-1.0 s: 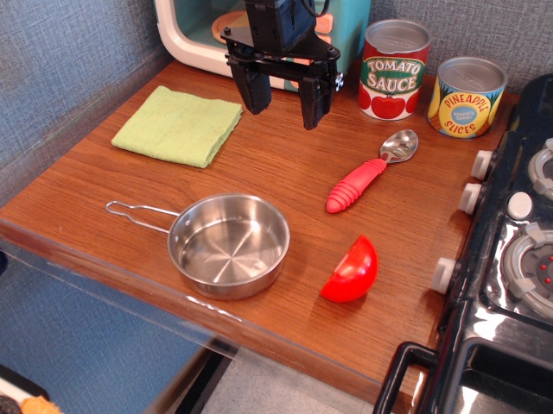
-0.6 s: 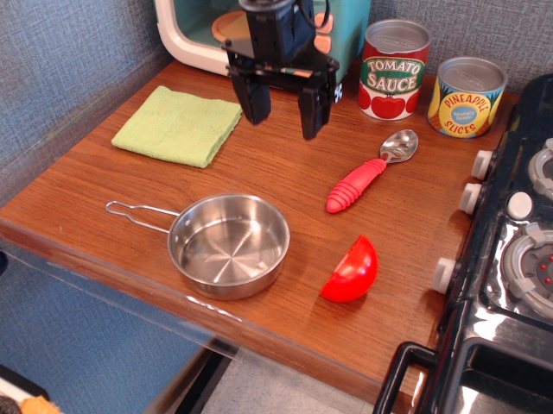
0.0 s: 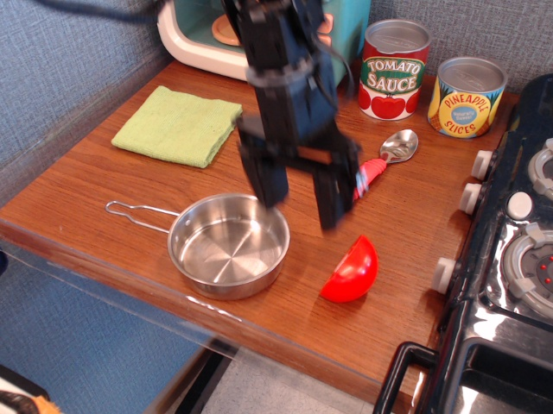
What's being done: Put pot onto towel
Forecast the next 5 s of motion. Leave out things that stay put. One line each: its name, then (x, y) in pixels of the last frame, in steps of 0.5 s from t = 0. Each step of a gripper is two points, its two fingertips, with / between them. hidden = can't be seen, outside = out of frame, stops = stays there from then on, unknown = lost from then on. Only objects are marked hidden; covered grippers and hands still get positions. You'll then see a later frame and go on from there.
small steel pot with wire handle: (225, 244) (223, 244) (213, 241) (209, 241) (194, 239) (201, 226) (242, 141) (181, 98) (162, 103) (173, 106) (177, 115)
black robot gripper: (271, 205)/(330, 229) (243, 254)/(300, 288) (206, 250)/(265, 279) (215, 260)/(269, 280) (234, 263)/(252, 273) (241, 237)/(255, 245) (262, 137)/(273, 141) (203, 99)/(213, 104) (185, 108)/(195, 113) (201, 127)/(224, 140) (206, 71)/(255, 88)

